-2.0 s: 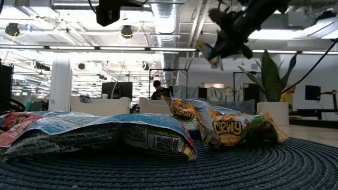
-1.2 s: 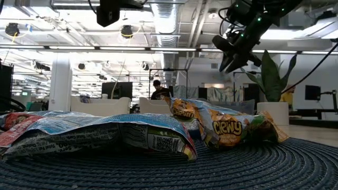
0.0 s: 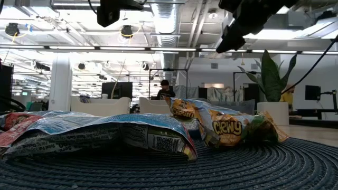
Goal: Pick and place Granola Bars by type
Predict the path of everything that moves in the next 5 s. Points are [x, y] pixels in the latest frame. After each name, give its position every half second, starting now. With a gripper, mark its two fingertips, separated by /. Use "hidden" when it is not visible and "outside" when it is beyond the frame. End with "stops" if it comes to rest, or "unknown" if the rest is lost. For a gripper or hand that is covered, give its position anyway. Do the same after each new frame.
blue granola bar: hidden hidden hidden hidden hidden hidden [195, 92] [208, 75] [217, 81] hidden hidden
robot's left gripper: [143, 8]/outside [143, 7]/outside [134, 17]/[137, 2] [130, 20]/[132, 5] [127, 18]/[128, 2] stops
robot's right gripper: [224, 43]/[218, 52] [223, 81]/[217, 84] [216, 102]/[207, 102] [212, 115]/[203, 115] [210, 120]/[203, 119] [209, 120]/[206, 119] [204, 103]/[204, 103] [206, 69]/[206, 69] [220, 76]/[221, 76] [212, 74]/[218, 76] [222, 45]/[217, 54]

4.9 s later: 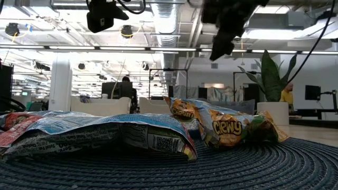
orange Chewy granola bar: [238, 128] [238, 128] [238, 128] [238, 128] [238, 128] [237, 127] [222, 116] [180, 68] [188, 61] [206, 72] [215, 86]
robot's left gripper: [128, 18]/[129, 2] [128, 18]/[129, 2] [122, 16]/outside stops
robot's right gripper: [213, 52]/[211, 60] [258, 33]/[244, 44] [303, 69]/[277, 77] [265, 94]/[237, 99] [273, 108]/[238, 112] [267, 141]/[243, 139] [252, 138]/[244, 138] [209, 89]/[205, 92] [187, 62]/[189, 64] [219, 78]/[222, 79] [223, 89]/[226, 90]

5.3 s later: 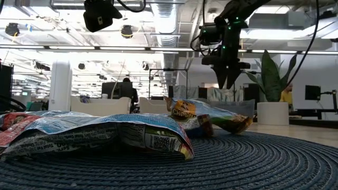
blue and orange Chewy granola bar: [209, 115] [209, 115] [209, 115] [209, 115] [201, 114] [222, 122] [224, 113] [208, 82] [212, 78] hidden hidden
blue and red snack pouch: [54, 123] [54, 123] [54, 123] [54, 123] [53, 123] [68, 123] [77, 123] stops
blue and red snack pouch with QR code: [98, 136] [98, 136] [98, 136] [98, 136] [95, 136] [105, 136] [110, 136] stops
robot's left gripper: [121, 17]/outside [121, 17]/outside [121, 17]/outside [120, 18]/[119, 1] [120, 18]/[119, 1] [120, 17]/[119, 0] [120, 17]/outside [120, 17]/outside [122, 19]/[121, 2] [126, 24]/[127, 10] [126, 24]/[127, 11]
robot's right gripper: [221, 89]/[228, 89] [210, 72]/[215, 77] [229, 48]/[222, 58] [222, 89]/[212, 95] [213, 109]/[204, 113] [216, 132]/[208, 133] [210, 115]/[209, 116] [185, 71]/[185, 71] [209, 72]/[210, 72] [215, 92]/[217, 92] [200, 70]/[203, 72]

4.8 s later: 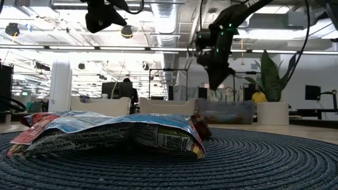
blue and red snack pouch: [77, 123] [77, 123] [77, 123] [77, 123] [77, 123] [101, 104] [125, 84] [149, 64] [157, 53] [154, 62] [158, 75]
robot's left gripper: [126, 24]/[127, 10] [130, 29]/[132, 18] [130, 26]/[130, 14] [129, 50]/[124, 36] [74, 73]/[50, 54] [77, 127]/[55, 123] [75, 131]/[62, 128] [134, 73]/[135, 69] [156, 51]/[158, 49] [151, 66]/[153, 64] [163, 77]/[164, 76]
robot's right gripper: [211, 90]/[214, 91] [201, 21]/[200, 28] outside/[213, 9] [239, 21]/[233, 32] [246, 24]/[239, 34] [246, 24]/[239, 34] [245, 24]/[239, 34] [245, 25]/[238, 35] [204, 37]/[205, 42] [188, 39]/[192, 42] [186, 41]/[190, 44]

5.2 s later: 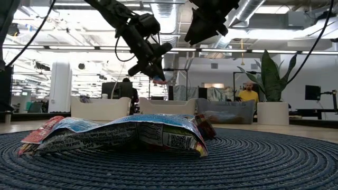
white and red snack pouch: [181, 128] [181, 128] [181, 128] [181, 128] [181, 128] [179, 127] [177, 126] [176, 126] [174, 124] [171, 104] [168, 79]
robot's left gripper: [162, 81]/[164, 79] [164, 80]/[169, 76] [164, 54]/[165, 48] [153, 78]/[149, 73] [164, 110]/[162, 107] [173, 108]/[173, 102] [173, 109]/[166, 109] [170, 128]/[161, 130] [161, 126]/[160, 126] [174, 98]/[174, 97] [156, 73]/[156, 73]
robot's right gripper: [186, 41]/[190, 44] [187, 42]/[191, 45] [203, 30]/[202, 37] [221, 20]/[218, 29] [226, 16]/[222, 25] [227, 17]/[223, 26] [227, 18]/[222, 26] [227, 18]/[223, 26] [227, 18]/[222, 26] [227, 18]/[222, 26] [228, 25]/[225, 32]

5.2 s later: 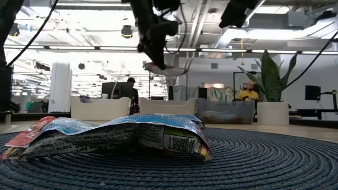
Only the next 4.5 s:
white and red snack pouch: [167, 70] [163, 82] hidden hidden hidden hidden hidden hidden hidden hidden
blue and white snack pouch: [178, 121] [178, 121] [178, 121] [178, 121] [178, 121] [178, 121] [178, 121] [177, 105] [175, 88] [174, 75]
robot's left gripper: [162, 69]/[162, 69] [160, 81]/[161, 81] [158, 83]/[162, 81] [172, 58]/[174, 53] [172, 85]/[176, 80] [165, 105]/[171, 100] [162, 124]/[167, 122] [162, 126]/[164, 126] [169, 84]/[170, 84] [169, 79]/[170, 79]
robot's right gripper: [222, 20]/[221, 27] [214, 28]/[214, 34] [211, 27]/[211, 33] [214, 29]/[214, 35] [215, 28]/[214, 34] [216, 28]/[215, 34] [216, 28]/[215, 34] [216, 29]/[215, 34] [220, 32]/[219, 37] [212, 33]/[212, 37]

